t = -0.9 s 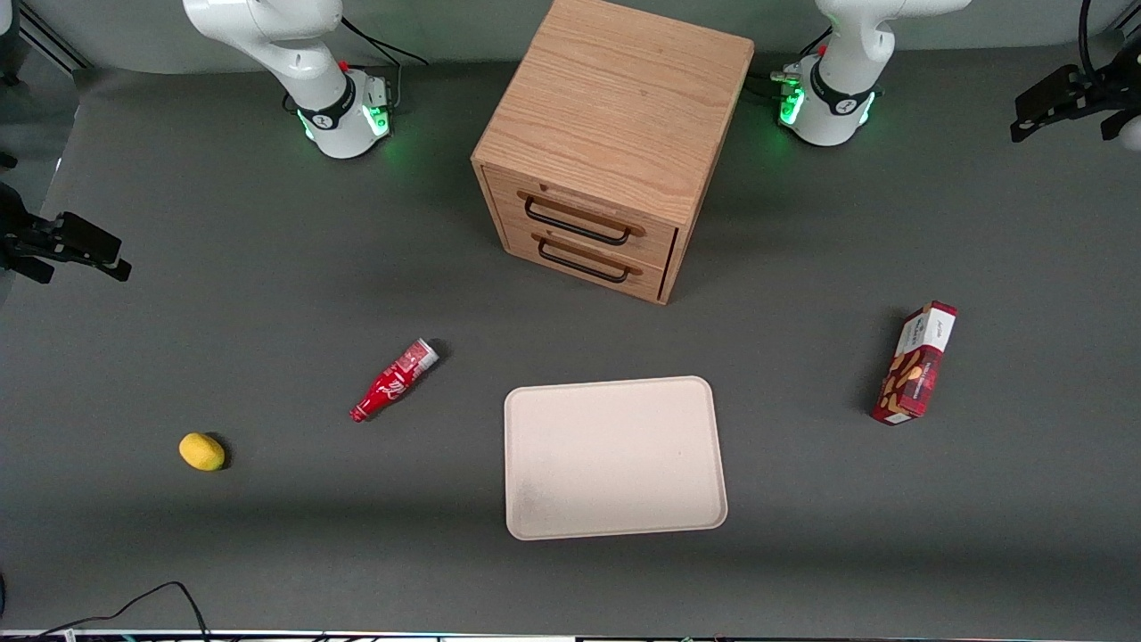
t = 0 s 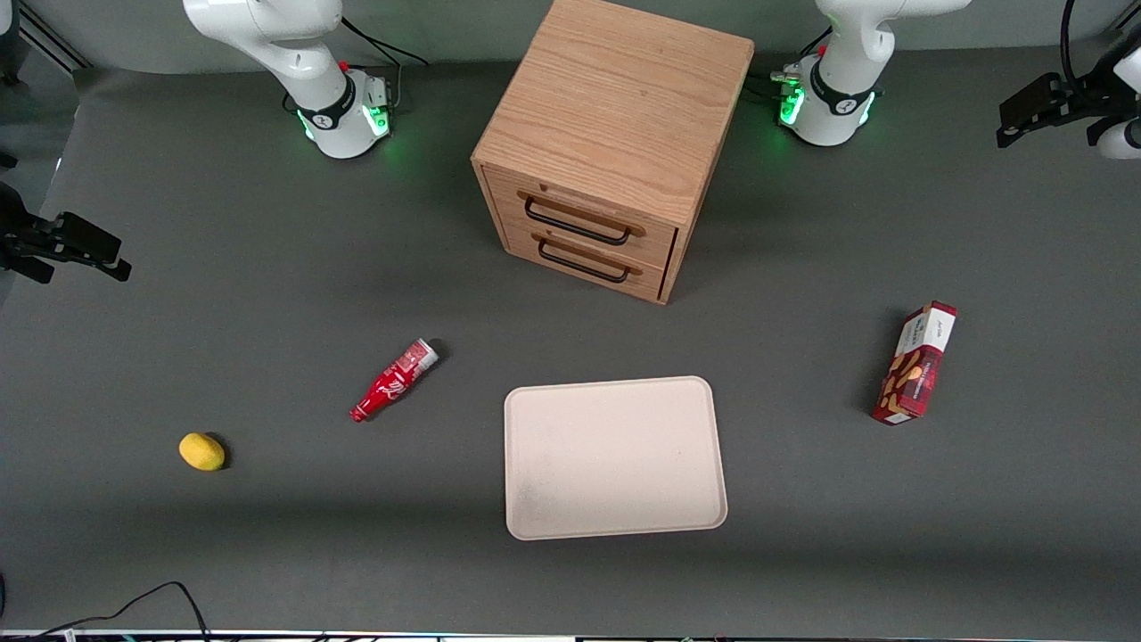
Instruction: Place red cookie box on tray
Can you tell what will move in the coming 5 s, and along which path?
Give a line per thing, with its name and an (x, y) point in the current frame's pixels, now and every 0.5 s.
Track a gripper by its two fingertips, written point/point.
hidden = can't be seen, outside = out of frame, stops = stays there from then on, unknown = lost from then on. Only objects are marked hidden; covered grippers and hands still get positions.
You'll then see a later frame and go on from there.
red cookie box: (915, 364) (915, 364) (915, 364) (915, 364) (915, 364) (913, 362) (929, 347) (951, 327) (973, 307) (864, 364) (754, 421)
gripper: (1001, 141)/(1085, 139) (1038, 154)/(1128, 155) (1051, 248)/(1124, 269) (954, 317)/(1007, 339) (898, 346)/(946, 367) (900, 356)/(919, 364) (907, 359)/(918, 363) (953, 347)/(966, 352) (952, 304)/(969, 306) (794, 336)/(810, 335) (711, 422)/(724, 420)

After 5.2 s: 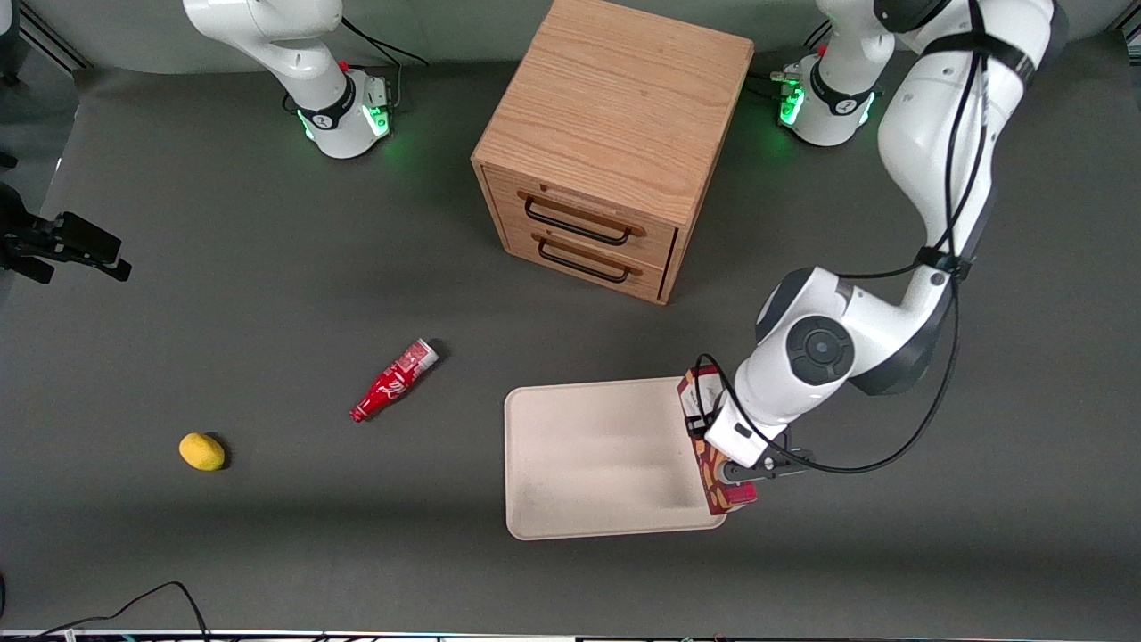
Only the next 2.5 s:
gripper: (705, 437)/(717, 435) (699, 443)/(711, 442) (685, 445)/(731, 440) (704, 411)/(764, 400) (837, 323)/(909, 312) (971, 235)/(1051, 235)

